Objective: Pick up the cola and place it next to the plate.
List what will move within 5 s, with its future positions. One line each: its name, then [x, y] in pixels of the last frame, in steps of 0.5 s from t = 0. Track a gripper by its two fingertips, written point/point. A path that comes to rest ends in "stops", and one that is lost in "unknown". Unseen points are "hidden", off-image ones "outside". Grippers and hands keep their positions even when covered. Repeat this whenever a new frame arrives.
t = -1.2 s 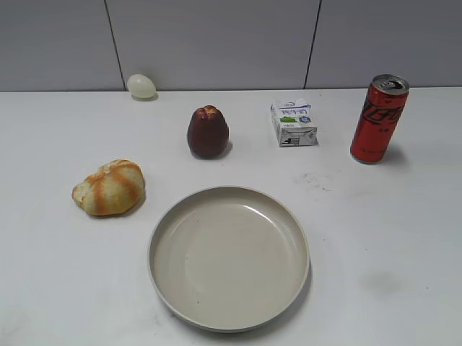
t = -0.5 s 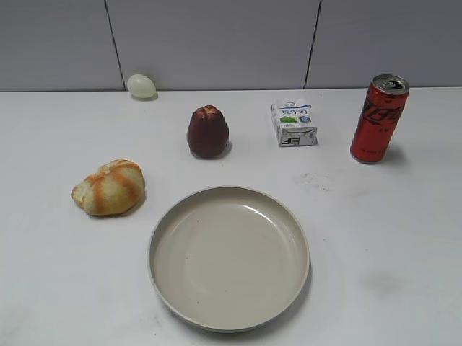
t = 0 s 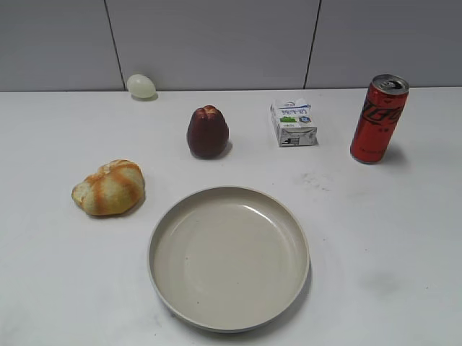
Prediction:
red cola can: [380, 119] [380, 119] [380, 119] [380, 119] [380, 119] [380, 119] [387, 106] [399, 85] [391, 128] [364, 190] [346, 210]
robot's right gripper: outside outside [461, 40]/outside [400, 45]/[444, 45] [373, 69]/[413, 69] [367, 97]/[406, 97] [370, 108]/[403, 107] [382, 64]/[418, 65] [388, 110]/[431, 109] [331, 184]/[370, 175] [329, 197]/[367, 187]

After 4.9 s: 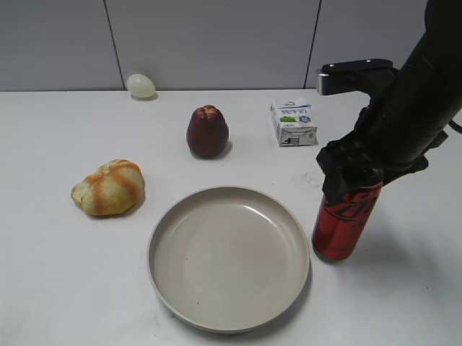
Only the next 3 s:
robot's right gripper: [329, 197]/[367, 187] [326, 194]/[370, 183] [339, 89]/[386, 86] [426, 68]/outside outside outside outside

